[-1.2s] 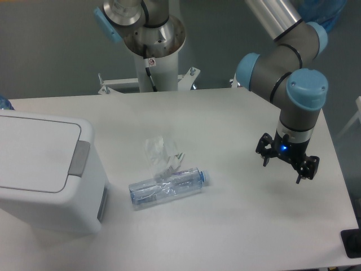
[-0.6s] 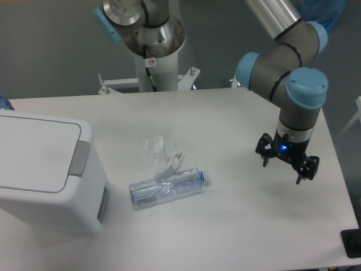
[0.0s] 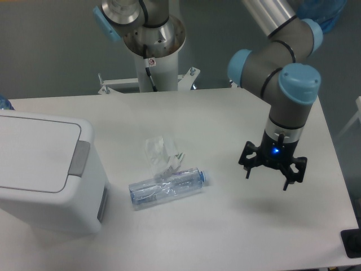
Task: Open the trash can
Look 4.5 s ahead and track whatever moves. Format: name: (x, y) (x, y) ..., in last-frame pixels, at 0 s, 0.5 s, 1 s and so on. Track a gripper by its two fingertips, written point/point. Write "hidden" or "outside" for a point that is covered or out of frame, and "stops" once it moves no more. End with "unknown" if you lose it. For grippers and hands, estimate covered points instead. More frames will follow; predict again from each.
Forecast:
gripper: (283, 187)/(249, 177) (259, 194)/(223, 186) (191, 187)/(148, 177) (135, 173)/(93, 158) (123, 172)/(82, 156) (124, 176)/(84, 160) (125, 177)/(85, 162) (140, 178)/(97, 163) (196, 187)/(151, 175) (264, 179)/(224, 173)

